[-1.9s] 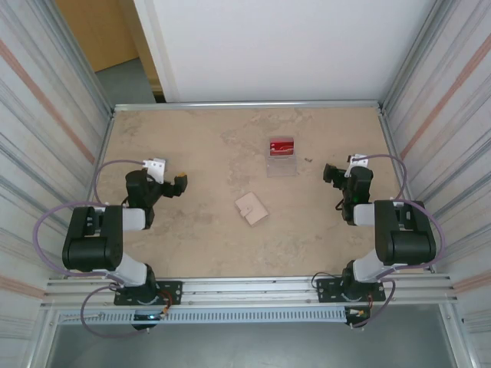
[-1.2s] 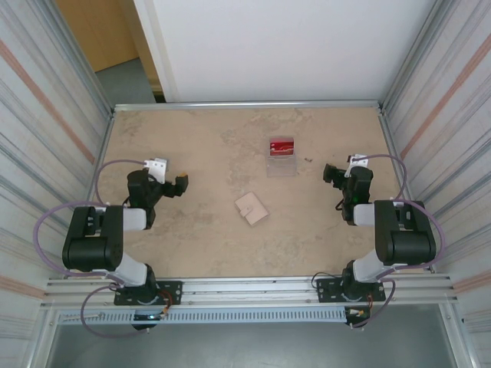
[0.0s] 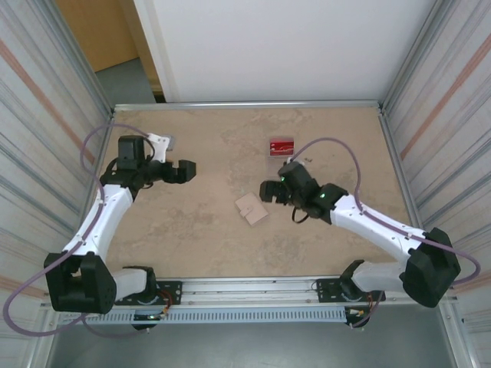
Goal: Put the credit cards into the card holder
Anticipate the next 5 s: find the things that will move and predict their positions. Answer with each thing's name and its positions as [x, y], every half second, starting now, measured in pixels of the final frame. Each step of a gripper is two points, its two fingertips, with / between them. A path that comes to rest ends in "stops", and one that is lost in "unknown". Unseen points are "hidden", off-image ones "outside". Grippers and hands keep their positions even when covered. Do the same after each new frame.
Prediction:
pink card holder wallet: [252, 209] [252, 209] [252, 209] [243, 205] [233, 204] [227, 205] stops
robot's left gripper: [175, 163]/[196, 167] [169, 162]/[191, 165] [170, 162]/[191, 165] [169, 161]/[191, 164] [170, 160]/[191, 165] [175, 161]/[194, 168] [201, 185]/[213, 189] [212, 192]/[222, 195] [216, 198]/[223, 200] [218, 201]/[224, 202] [221, 203]/[223, 204]
robot's right gripper: [266, 189]/[293, 190] [250, 220]/[276, 224] [246, 213]/[269, 221] [235, 196]/[257, 204] [222, 188]/[243, 194] [219, 176]/[237, 182] [265, 176]/[286, 180] [295, 188]/[317, 192] stops

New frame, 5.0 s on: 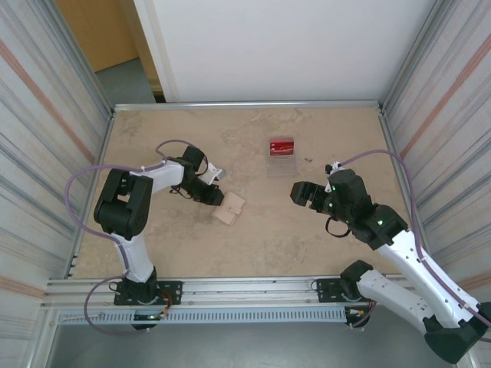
pink card holder wallet: [229, 208] [229, 208] [227, 198] [207, 181] [204, 172] [207, 171] [210, 171] [212, 172] stops
robot's left gripper: [221, 203]/[223, 204] [222, 203]/[223, 203] [220, 195]/[220, 195] [192, 178]/[192, 178] [194, 172]/[194, 172] [197, 171]/[197, 171] [200, 171]/[200, 171] [202, 172]/[202, 172] stops
robot's right gripper: [295, 189]/[317, 194] [294, 190]/[317, 195] [288, 193]/[310, 198] [242, 181]/[266, 180] [217, 180]/[235, 178] [205, 175]/[220, 173] [206, 174]/[218, 173] [207, 175]/[217, 174] [209, 175]/[216, 174] [214, 175]/[217, 175] [217, 175]/[217, 175]

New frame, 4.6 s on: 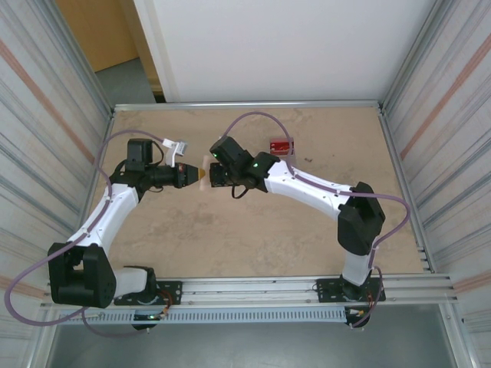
pink card holder wallet: [213, 173] [214, 174] [215, 175] [219, 179] [232, 197] [238, 210] stops
robot's left gripper: [204, 174]/[204, 174] [204, 174]/[204, 174] [206, 174]/[206, 174] [207, 175]/[207, 175] [224, 195]/[224, 195] [230, 209]/[230, 209] [217, 203]/[230, 202] [181, 173]/[201, 175] [183, 173]/[203, 177] [189, 173]/[209, 181] [204, 177]/[220, 193]
robot's right gripper: [215, 175]/[217, 175] [217, 175]/[217, 175] [229, 174]/[230, 174] [233, 176]/[249, 177] [257, 185]/[279, 186] [262, 194]/[283, 195] [249, 197]/[265, 198] [237, 199]/[237, 199] [240, 203]/[240, 203] [252, 211]/[252, 211] [261, 216]/[261, 216]

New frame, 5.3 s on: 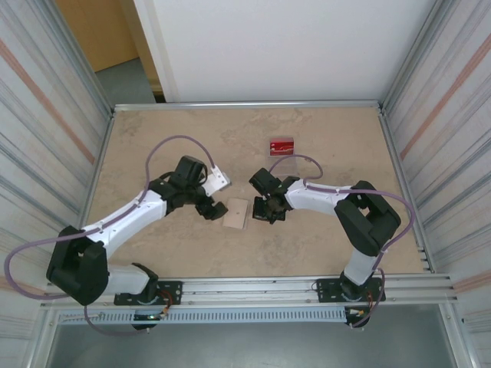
pink card holder wallet: [236, 213] [235, 213] [235, 213] [236, 211] [237, 207] [238, 204] [239, 204] [239, 204] [241, 201] [246, 196] [247, 195]
robot's left gripper: [212, 187]/[225, 208] [223, 201]/[229, 226] [226, 201]/[230, 227] [226, 204]/[230, 230] [216, 193]/[225, 217] [201, 178]/[218, 198] [221, 193]/[227, 219] [229, 192]/[232, 219] [233, 184]/[236, 210] [230, 170]/[238, 195] [234, 171]/[240, 185]

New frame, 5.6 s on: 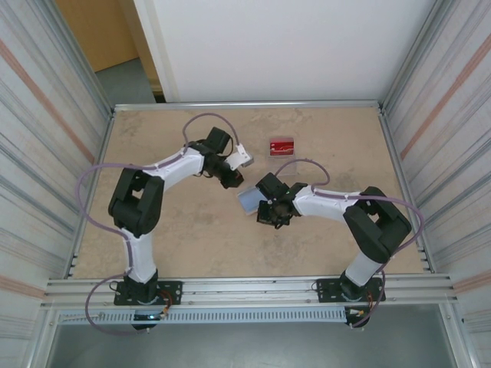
pink card holder wallet: [248, 193] [244, 199] [240, 206] [236, 211] stops
robot's left gripper: [241, 182]/[242, 182] [225, 205]/[225, 205] [216, 202]/[225, 202] [217, 198]/[224, 200] [220, 197]/[230, 207] [238, 189]/[246, 199] [236, 210]/[244, 224] [233, 202]/[245, 224] [233, 204]/[239, 215] [230, 204]/[234, 208] [229, 202]/[234, 208]
robot's right gripper: [264, 220]/[264, 220] [265, 216]/[265, 216] [259, 216]/[259, 216] [258, 217]/[258, 217] [259, 216]/[259, 216] [261, 217]/[261, 217] [261, 217]/[261, 217] [261, 218]/[261, 218] [261, 218]/[261, 218] [258, 216]/[258, 216] [246, 199]/[246, 199]

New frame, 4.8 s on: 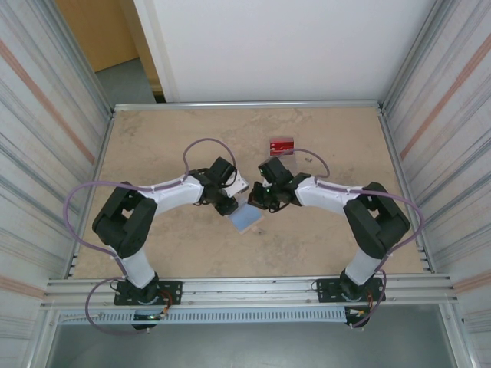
clear stand with red cards: [282, 156] [282, 156] [282, 156] [282, 156] [282, 156] [282, 156] [282, 156] [286, 156] [290, 159] [292, 169] [293, 180]
robot's left gripper: [229, 203]/[233, 208] [224, 198]/[232, 206] [208, 173]/[220, 183] [196, 177]/[207, 184] [198, 178]/[212, 186] [214, 166]/[229, 180] [210, 167]/[228, 182] [193, 163]/[212, 174] [193, 163]/[212, 175] [194, 162]/[213, 174] [207, 163]/[224, 176]
robot's right gripper: [250, 202]/[250, 202] [241, 199]/[241, 199] [231, 197]/[231, 197] [222, 210]/[222, 210] [231, 191]/[231, 191] [270, 159]/[284, 164] [276, 129]/[300, 129] [254, 145]/[274, 133] [280, 145]/[297, 137] [288, 159]/[308, 160] [288, 173]/[309, 180]

